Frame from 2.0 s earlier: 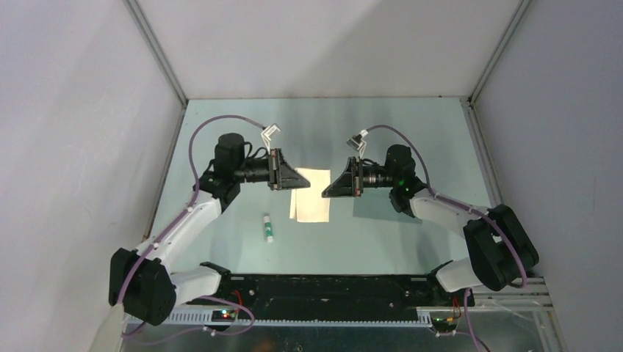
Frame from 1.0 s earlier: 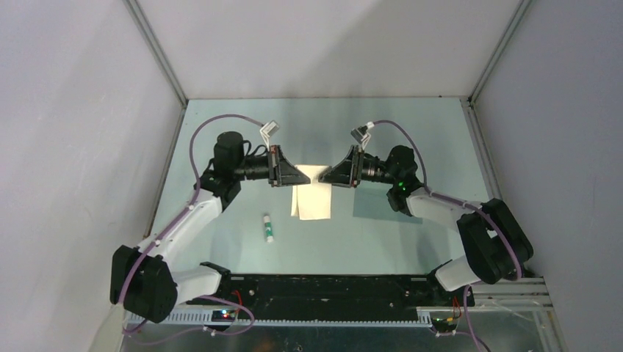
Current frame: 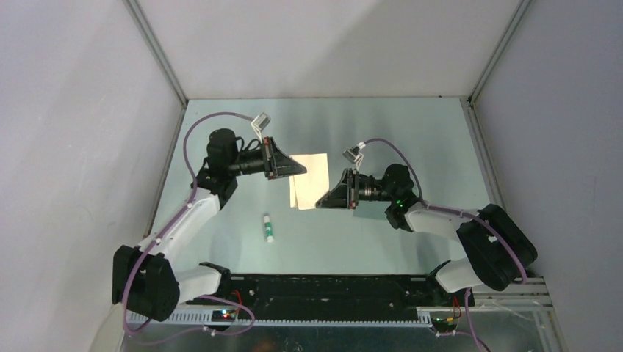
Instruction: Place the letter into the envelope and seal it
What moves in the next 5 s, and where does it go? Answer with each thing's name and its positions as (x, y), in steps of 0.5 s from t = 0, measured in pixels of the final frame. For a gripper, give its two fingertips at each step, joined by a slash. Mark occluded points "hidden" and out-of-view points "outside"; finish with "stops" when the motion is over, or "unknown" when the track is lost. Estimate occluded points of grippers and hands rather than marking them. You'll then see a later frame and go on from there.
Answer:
cream folded letter: (310, 181) (310, 180) (339, 178) (393, 174) (432, 170) (432, 173) (423, 184) (423, 190) (432, 188) stops
teal envelope: (387, 199) (387, 199) (387, 199) (387, 199) (387, 199) (387, 199) (381, 207) (373, 216) stops
robot's left gripper: (306, 169)/(306, 169) (306, 169)/(306, 169) (302, 170)/(307, 167) (319, 183)/(332, 181) (347, 200)/(365, 200) (357, 225)/(374, 223) (349, 214)/(365, 209) (321, 181)/(339, 175) (352, 163)/(367, 178) (374, 175)/(377, 196) (378, 183)/(379, 204)
robot's right gripper: (316, 204)/(316, 204) (321, 191)/(320, 191) (325, 177)/(325, 177) (412, 164)/(412, 164) (432, 174)/(432, 174) (435, 172)/(435, 172) (422, 186)/(422, 186) (417, 191)/(417, 191) (431, 191)/(431, 191) stops

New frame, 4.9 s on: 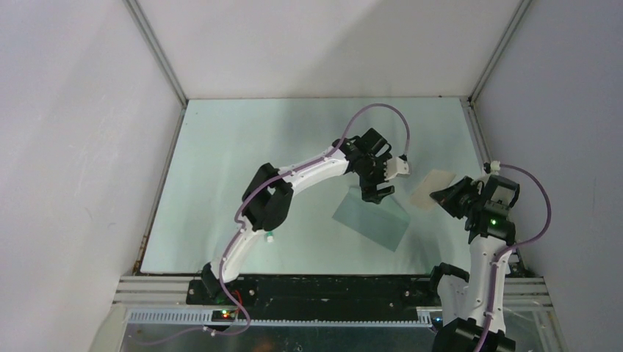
cream folded letter: (431, 191) (430, 192) (430, 192) (429, 191) (416, 187) (369, 169) (340, 157) (328, 159) (327, 171) stops
teal envelope: (373, 216) (373, 216) (377, 220) (374, 216) (345, 183) (333, 171) (326, 173) (320, 169) (315, 169) (317, 175) (321, 183)
robot's left gripper: (379, 181)/(380, 203) (377, 188)/(379, 208) (380, 202)/(380, 204) (376, 201)/(376, 201) (326, 173)/(326, 173) (315, 163)/(315, 163) (310, 161)/(310, 161) (309, 160)/(309, 160) (309, 160)/(309, 160) (314, 181)/(314, 181) (313, 180)/(313, 180)
robot's right gripper: (432, 194)/(432, 194) (431, 194)/(431, 194) (431, 195)/(431, 195) (431, 195)/(431, 195) (420, 191)/(420, 191) (369, 173)/(369, 173) (341, 160)/(341, 160) (333, 163)/(333, 163) (333, 176)/(333, 176) (332, 181)/(332, 181) (328, 176)/(328, 176)

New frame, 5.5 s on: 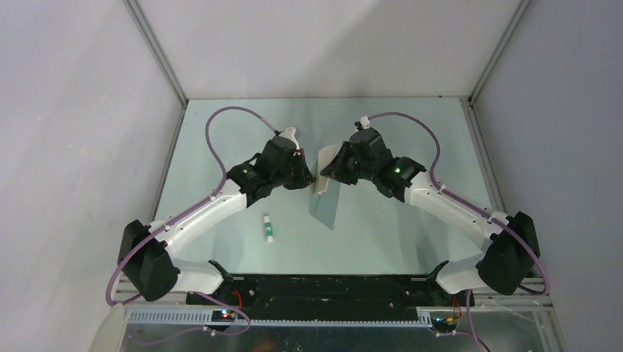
cream folded letter: (327, 169) (325, 174) (327, 174) (330, 172) (336, 168) (340, 168) (376, 170) (388, 179) (361, 176) (339, 194) (329, 210)
teal envelope: (325, 191) (323, 191) (320, 184) (324, 185) (325, 184) (328, 189) (331, 205) (345, 218) (350, 221) stops
robot's left gripper: (314, 179)/(314, 179) (314, 180)/(314, 180) (316, 176)/(316, 176) (317, 178)/(317, 178) (321, 178)/(321, 178) (322, 179)/(322, 179) (320, 190)/(320, 190) (330, 202)/(330, 203) (305, 166)/(321, 172) (298, 164)/(310, 177) (309, 175)/(318, 191)
robot's right gripper: (322, 173)/(322, 173) (319, 177)/(319, 177) (323, 176)/(323, 176) (326, 173)/(326, 173) (333, 170)/(333, 170) (328, 169)/(328, 169) (375, 173)/(375, 173) (393, 186)/(393, 186) (367, 178)/(367, 178) (339, 194)/(339, 194) (334, 217)/(334, 217)

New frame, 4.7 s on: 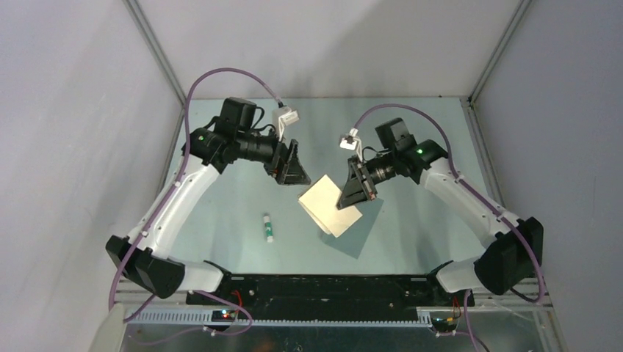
cream folded letter: (330, 206) (328, 214) (326, 192) (325, 149) (325, 136) (325, 133) (325, 130) (344, 125) (379, 159) (392, 188) (389, 196)
robot's left gripper: (299, 167)/(310, 181) (318, 187)/(324, 202) (326, 206)/(326, 206) (314, 147)/(314, 147) (308, 121)/(308, 121) (309, 124)/(309, 124) (309, 125)/(309, 125) (310, 136)/(310, 129) (303, 170)/(320, 165) (322, 213)/(335, 214) (331, 210)/(337, 211)
robot's right gripper: (337, 207)/(337, 207) (334, 216)/(334, 216) (336, 208)/(337, 202) (350, 174)/(363, 174) (339, 171)/(343, 172) (339, 151)/(340, 146) (330, 137)/(332, 132) (341, 128)/(341, 128) (400, 154)/(400, 154) (397, 190)/(397, 190) (395, 195)/(395, 195)

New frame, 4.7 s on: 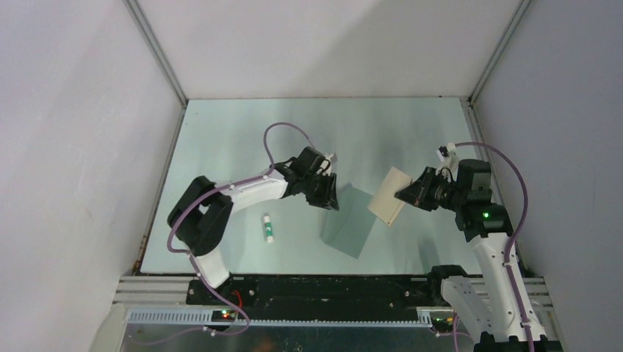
cream folded letter: (390, 195) (387, 196) (384, 197) (382, 198) (375, 197) (359, 195) (346, 190) (334, 188) (329, 190) stops
teal envelope: (350, 221) (349, 221) (349, 221) (349, 221) (348, 198) (344, 183) (334, 190) (325, 194) (322, 192) (325, 188) (328, 184)
robot's left gripper: (331, 208)/(338, 208) (329, 211)/(338, 212) (320, 197)/(339, 201) (326, 212)/(341, 215) (339, 212)/(339, 212) (328, 180)/(328, 180) (321, 186)/(321, 186) (319, 187)/(319, 187) (319, 188)/(319, 188) (323, 185)/(323, 185) (328, 184)/(328, 184)
robot's right gripper: (396, 194)/(396, 194) (394, 195)/(394, 195) (390, 195)/(390, 195) (388, 196)/(388, 196) (383, 196)/(383, 196) (363, 192)/(363, 192) (347, 180)/(347, 180) (337, 185)/(337, 185) (328, 186)/(328, 186) stops

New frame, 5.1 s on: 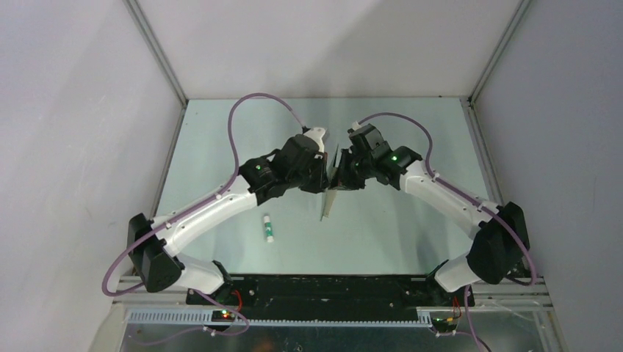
cream folded letter: (331, 193) (330, 193) (337, 195) (338, 196) (339, 194) (338, 193) (338, 193) (338, 193) (339, 192) (340, 192) (344, 195)
teal envelope: (328, 184) (326, 188) (340, 193) (338, 192) (334, 191) (331, 192) (329, 193) (331, 196) (334, 196) (343, 193) (347, 193)
robot's right gripper: (330, 187)/(330, 187) (329, 180)/(337, 182) (330, 175)/(339, 177) (335, 177)/(339, 178) (339, 175)/(341, 175) (335, 174)/(335, 174) (335, 173)/(335, 173) (337, 172)/(337, 172) (332, 171)/(336, 172) (330, 166)/(339, 168) (370, 163)/(374, 162)

